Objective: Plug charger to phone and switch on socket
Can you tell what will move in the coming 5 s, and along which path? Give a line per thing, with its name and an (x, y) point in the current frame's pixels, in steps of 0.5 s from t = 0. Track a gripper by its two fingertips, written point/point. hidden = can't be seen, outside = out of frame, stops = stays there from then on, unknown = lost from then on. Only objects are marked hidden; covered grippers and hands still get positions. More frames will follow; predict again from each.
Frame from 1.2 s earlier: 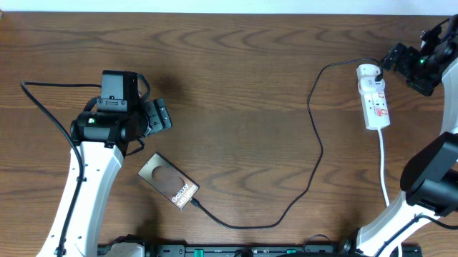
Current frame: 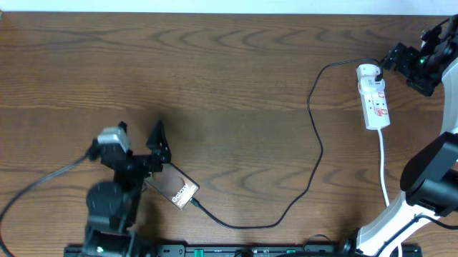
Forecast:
robot's left gripper: (128, 123)/(161, 121) (142, 143)/(175, 151) (120, 147)/(153, 145) stops
robot's right gripper: (381, 62)/(409, 81) (381, 62)/(409, 81) (381, 63)/(409, 81) (381, 63)/(409, 81) (381, 63)/(409, 81) (392, 54)/(424, 73) (363, 32)/(415, 30) (324, 111)/(365, 104) (324, 140)/(364, 135) (323, 149)/(363, 144) (325, 148)/(365, 143)

